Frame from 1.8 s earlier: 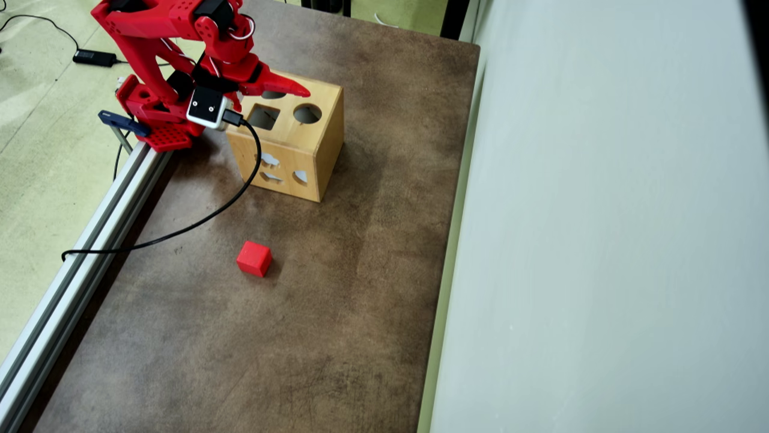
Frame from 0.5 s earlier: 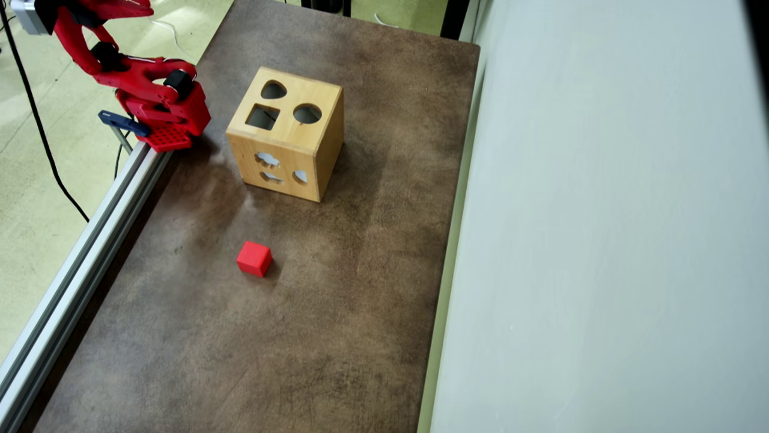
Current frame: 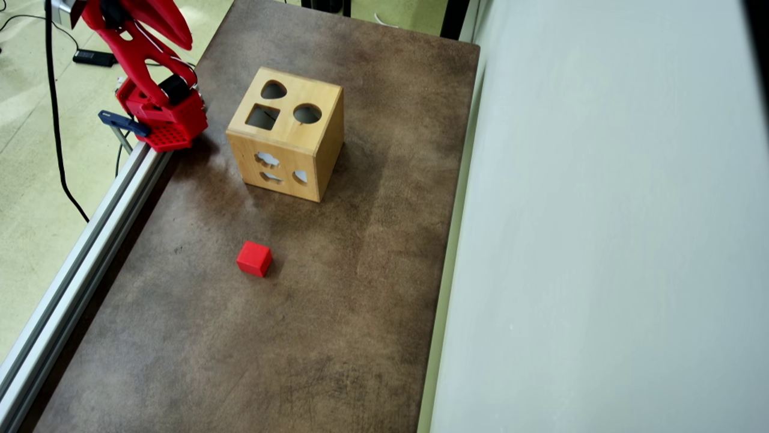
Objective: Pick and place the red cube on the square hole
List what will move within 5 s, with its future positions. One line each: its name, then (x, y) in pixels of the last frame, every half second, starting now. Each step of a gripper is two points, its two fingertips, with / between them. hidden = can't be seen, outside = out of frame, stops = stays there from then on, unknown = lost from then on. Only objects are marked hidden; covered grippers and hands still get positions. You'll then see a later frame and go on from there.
gripper: (198, 60)/(199, 59) (195, 121)/(196, 121) (189, 157)/(190, 158) (202, 213)/(203, 213) (240, 226)/(242, 226) (257, 217)/(259, 217) (251, 211)/(254, 211) (233, 221)/(267, 226) (234, 223)/(268, 229) (227, 221)/(264, 232) (229, 224)/(269, 238)

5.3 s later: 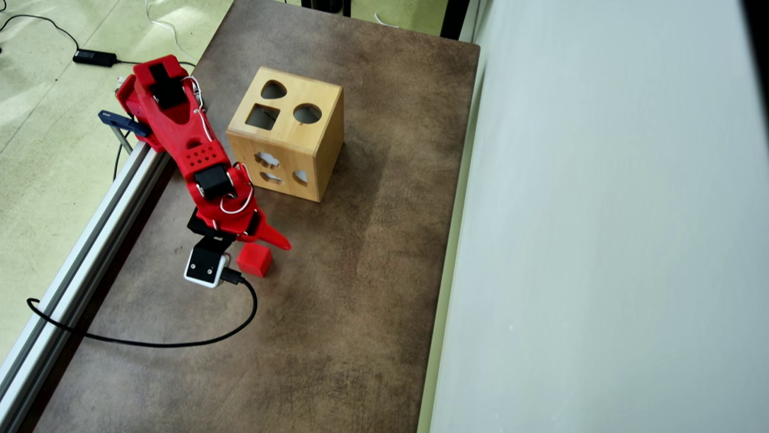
red cube: (255, 259) (255, 259) (255, 259) (255, 259) (256, 258) (260, 257) (260, 254) (244, 236) (215, 202) (216, 165) (242, 130)
gripper: (236, 240)/(275, 254) (240, 248)/(278, 262) (243, 254)/(280, 268) (244, 258)/(280, 271) (244, 258)/(274, 269) (251, 254)/(268, 260) (252, 255)/(268, 260) (239, 233)/(256, 238) (202, 194)/(220, 200) (200, 167)/(218, 170) (235, 127)/(254, 122)

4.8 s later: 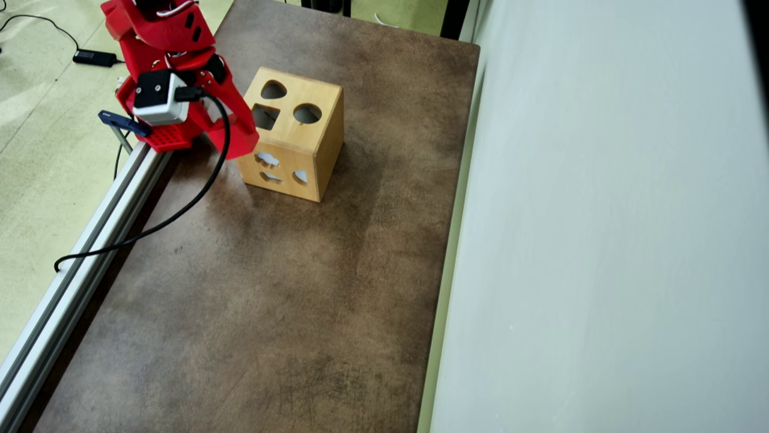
red cube: (236, 140) (252, 115) (244, 105) (257, 96) (255, 100) (255, 102) (255, 104) (255, 106) stops
gripper: (224, 140)/(243, 137) (243, 121)/(261, 115) (236, 107)/(253, 105) (248, 96)/(264, 96) (246, 100)/(261, 101) (245, 100)/(262, 102) (245, 100)/(262, 101) (245, 103)/(261, 106) stops

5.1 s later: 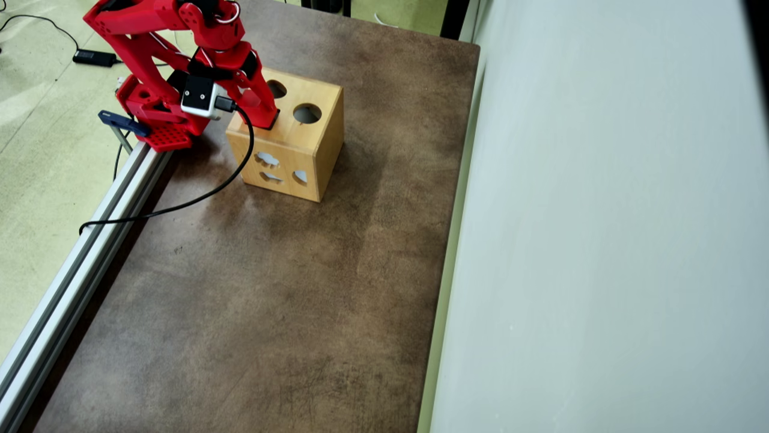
gripper: (247, 108)/(263, 111) (249, 113)/(265, 118) (249, 113)/(265, 118) (248, 113)/(265, 118) (244, 105)/(291, 117) (244, 104)/(291, 117) (234, 92)/(279, 97) (231, 87)/(275, 89) stops

